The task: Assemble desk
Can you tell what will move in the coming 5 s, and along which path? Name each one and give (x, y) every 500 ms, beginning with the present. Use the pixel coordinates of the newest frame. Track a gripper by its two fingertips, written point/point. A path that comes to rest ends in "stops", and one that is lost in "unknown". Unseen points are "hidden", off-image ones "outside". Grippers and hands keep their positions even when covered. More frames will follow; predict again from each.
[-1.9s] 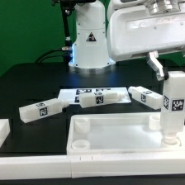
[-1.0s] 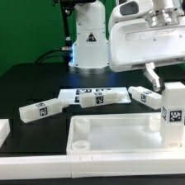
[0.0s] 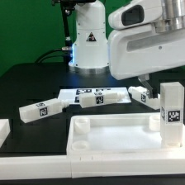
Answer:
white square desk leg: (172, 116) (173, 116) (172, 116) (172, 116) (172, 116) (172, 116) (168, 117) (171, 117) (172, 117) stops
gripper: (157, 97)/outside (165, 95)/outside (165, 94)/(183, 94) (166, 93)/(177, 94) (147, 94)/outside (148, 99)/(183, 91) (155, 99)/(180, 94) (163, 97)/(181, 97) (167, 96)/(179, 100) (174, 96)/(182, 100) (155, 96)/outside

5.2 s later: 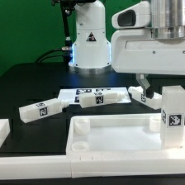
white desk top with sockets: (126, 136) (126, 136) (126, 136) (126, 136) (126, 136) (125, 136) (125, 136) (125, 136) (125, 136) (124, 133) (124, 131)
gripper: (153, 97)/outside (160, 97)/outside (170, 96)/outside (172, 95)/(181, 99) outside outside (163, 91)/outside (159, 96)/outside (169, 98)/(183, 102) (180, 100)/outside outside

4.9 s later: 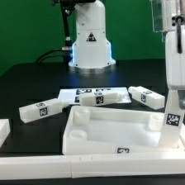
white desk top with sockets: (124, 131) (124, 133) (124, 135) stops
gripper: outside outside (183, 83)/outside (183, 73)/outside (181, 73)/outside (166, 73)/outside (161, 79)/outside (149, 92)/(174, 88) (151, 91)/(176, 88) (146, 92)/(171, 90) (147, 91)/(169, 89)

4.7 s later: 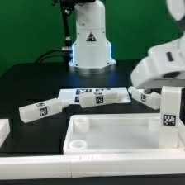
white square desk leg: (147, 97) (147, 97) (147, 97) (146, 98) (141, 79) (136, 70) (127, 66) (117, 74) (104, 84) (88, 92) (73, 99)
gripper: (150, 92)/(173, 90) (145, 91)/(167, 90) (141, 98)/(163, 97) (144, 101)/(160, 100) (143, 84)/(154, 85) (130, 70)/(143, 70) (113, 56)/(129, 52) (109, 65)/(125, 62) (90, 64)/(108, 62) (64, 71)/(82, 70) (63, 80)/(81, 79)

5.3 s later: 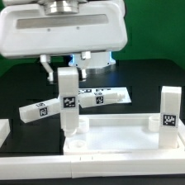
white square desk leg: (170, 118) (170, 118) (170, 117) (167, 114) (168, 114) (168, 114) (168, 114) (168, 114) (168, 114) (169, 113) (170, 114)
white square desk leg: (69, 101) (72, 106) (73, 111) (75, 112) (80, 114) (78, 118) (76, 119) stops
white desk top with sockets: (124, 135) (124, 135) (124, 135) (120, 134) (121, 134) (121, 134) (121, 134) (121, 134) (121, 134) (123, 134) (123, 134)
gripper: (58, 83)/(76, 81) (62, 86)/(80, 85) (63, 93)/(81, 92) (66, 93)/(84, 92) (71, 94)/(89, 93) (69, 101)/(86, 100) (60, 101)/(95, 100) (61, 106)/(101, 100) (60, 111)/(94, 106) (65, 110)/(80, 110) (69, 107)/(72, 111)

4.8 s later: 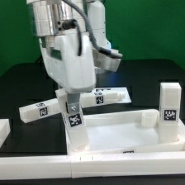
white square desk leg: (73, 119) (78, 117) (74, 117) (75, 118) (76, 118) (77, 118) stops
gripper: (68, 108)/(75, 112) (67, 105)/(77, 110) (56, 102)/(88, 104) (60, 104)/(89, 102) (67, 103)/(82, 104) (76, 102)/(76, 107) (72, 103)/(86, 109) (64, 103)/(96, 104) (62, 99)/(87, 97) (71, 97)/(84, 99) (78, 97)/(78, 102)

